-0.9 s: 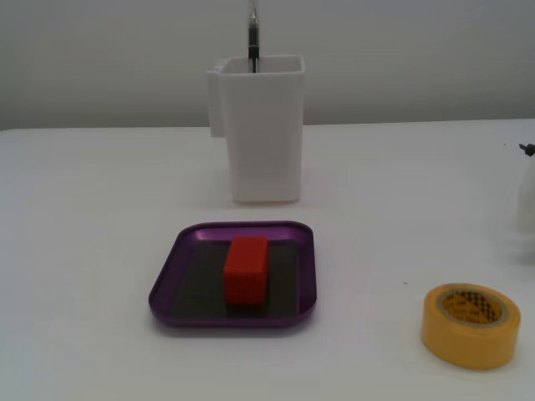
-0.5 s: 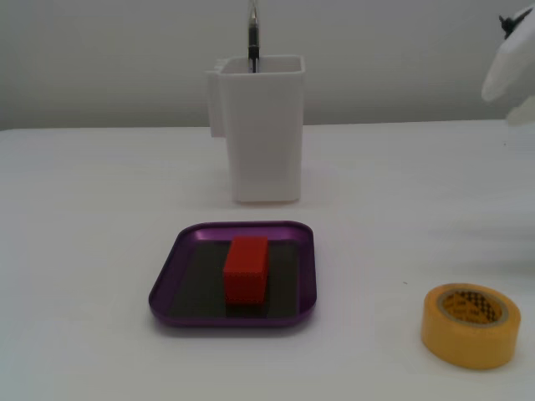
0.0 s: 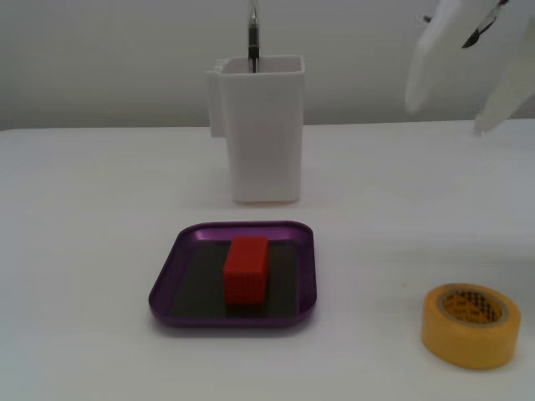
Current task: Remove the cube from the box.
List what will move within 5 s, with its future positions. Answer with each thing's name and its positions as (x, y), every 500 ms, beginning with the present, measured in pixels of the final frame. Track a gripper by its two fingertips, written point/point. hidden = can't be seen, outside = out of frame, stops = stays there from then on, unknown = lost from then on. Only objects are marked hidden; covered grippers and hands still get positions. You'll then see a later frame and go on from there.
red block: (247, 270) (247, 270) (245, 252) (243, 234) (266, 147) (361, 90) (452, 186) (462, 211) (472, 236) (450, 236) (450, 236)
white robot gripper: (411, 111)/(477, 134) (260, 202)/(342, 216) (243, 210)/(312, 223) (225, 218)/(282, 230) (238, 149)/(288, 164) (328, 96)/(382, 105) (417, 189)/(472, 184) (430, 212)/(483, 208) (443, 234)/(493, 233) (423, 166)/(466, 177) (456, 38)/(493, 70)

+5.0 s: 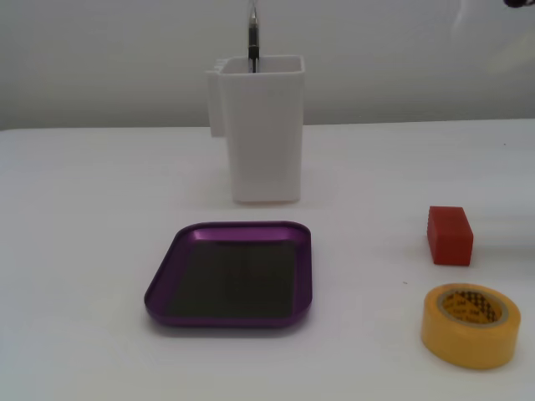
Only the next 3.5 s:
white robot gripper: (456, 38)/(493, 70) (490, 207)/(523, 229) (499, 212)/(523, 233) (509, 217)/(523, 237) stops

